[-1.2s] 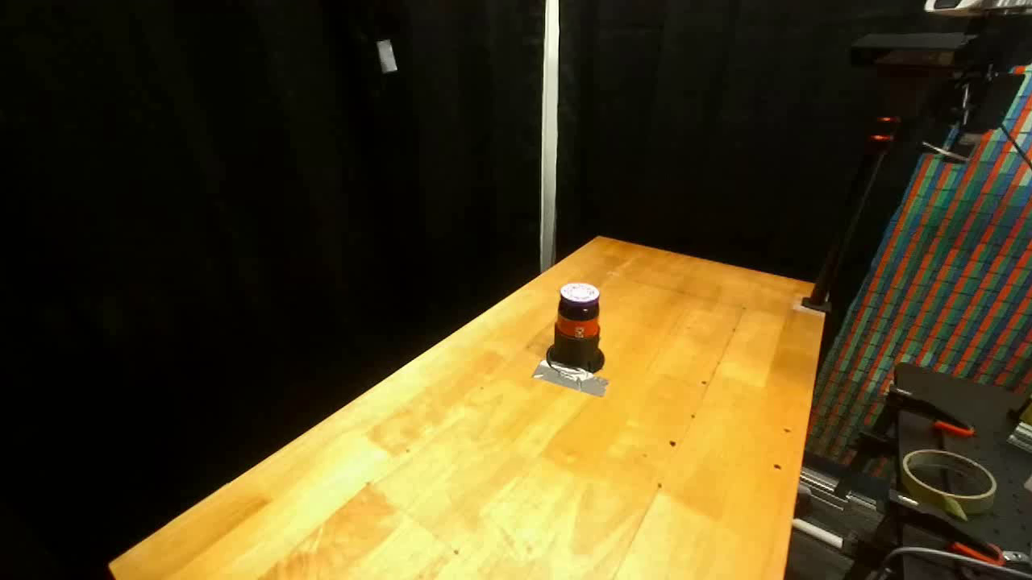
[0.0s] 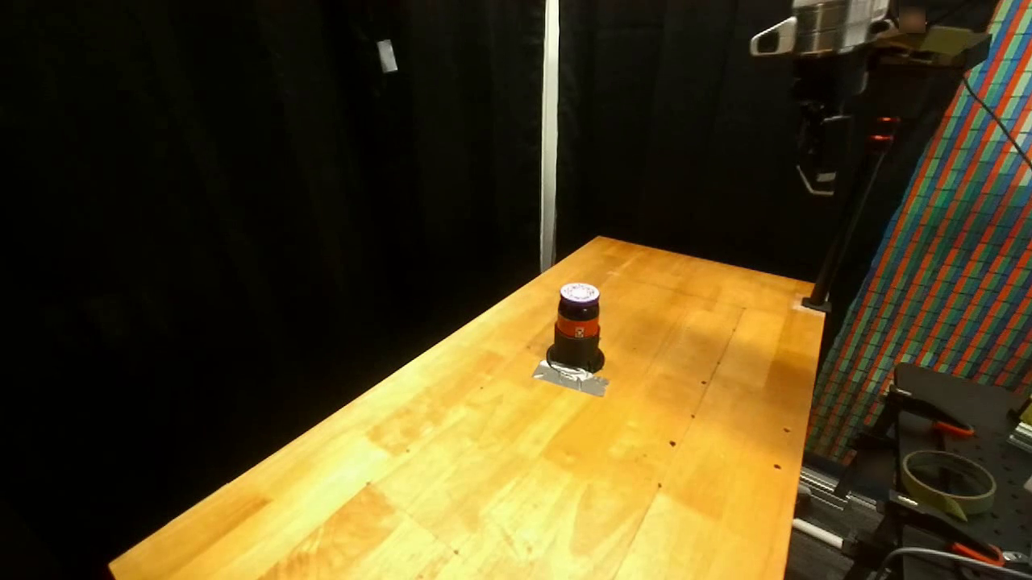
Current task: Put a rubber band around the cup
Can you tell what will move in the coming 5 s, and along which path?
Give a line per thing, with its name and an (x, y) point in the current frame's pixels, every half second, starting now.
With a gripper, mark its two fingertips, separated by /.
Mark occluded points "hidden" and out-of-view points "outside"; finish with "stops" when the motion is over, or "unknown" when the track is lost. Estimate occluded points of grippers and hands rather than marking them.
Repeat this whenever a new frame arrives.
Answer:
thin rubber band: (819, 188) (715, 220) (620, 250) (594, 272) (572, 290) (568, 296) (572, 300) (580, 301) (586, 301) stops
gripper: (810, 172)/(823, 194) (690, 207)/(689, 229) (624, 236)/(616, 256) (591, 265)/(581, 288) (578, 273)/(567, 298) (572, 279)/(560, 304) (577, 288)/(566, 313) (598, 287)/(588, 312) (614, 292)/(606, 314) (621, 302)/(619, 312) (615, 302)/(615, 303)

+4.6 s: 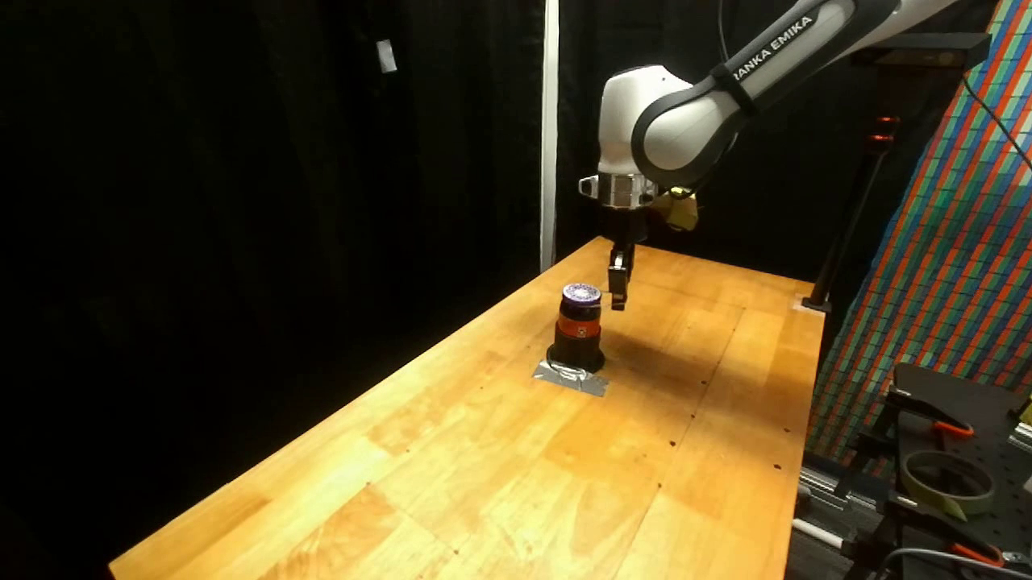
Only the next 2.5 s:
gripper: (621, 302)/(619, 309) (615, 303)/(614, 305) (611, 311)/(611, 313) (604, 297)/(603, 299) (609, 294)/(609, 296) (616, 281)/(616, 282)

